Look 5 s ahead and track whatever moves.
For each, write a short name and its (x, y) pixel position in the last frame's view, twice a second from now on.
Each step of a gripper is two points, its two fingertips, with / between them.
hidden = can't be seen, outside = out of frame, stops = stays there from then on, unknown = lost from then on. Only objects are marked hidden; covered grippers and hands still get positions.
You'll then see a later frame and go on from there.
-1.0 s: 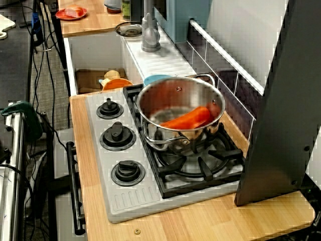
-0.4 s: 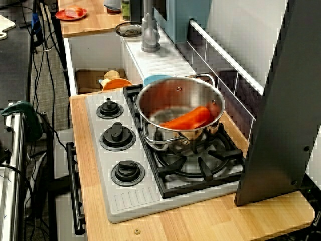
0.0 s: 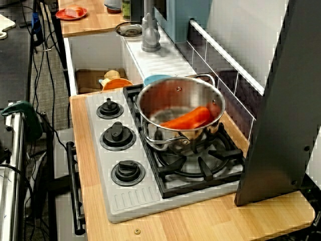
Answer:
black robot gripper: outside outside (38, 5)/(55, 14) (101, 16)/(120, 26) (142, 28)/(164, 38) (159, 51)/(177, 62) (156, 62)/(173, 73) (151, 67)/(166, 79) (147, 69)/(162, 81) (143, 71)/(158, 84) (140, 73)/(155, 85)

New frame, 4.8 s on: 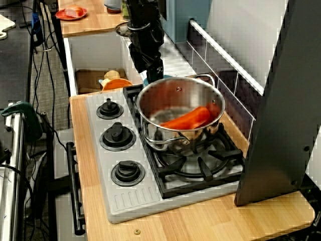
light blue bowl: (161, 87) (161, 87) (155, 84) (151, 60) (147, 36) (142, 11) hidden hidden hidden hidden hidden
black robot gripper: (140, 72)/(155, 85) (140, 74)/(155, 86) (145, 76)/(150, 80) (141, 53)/(145, 57) (136, 29)/(141, 33) (132, 6)/(136, 10) outside outside outside outside outside

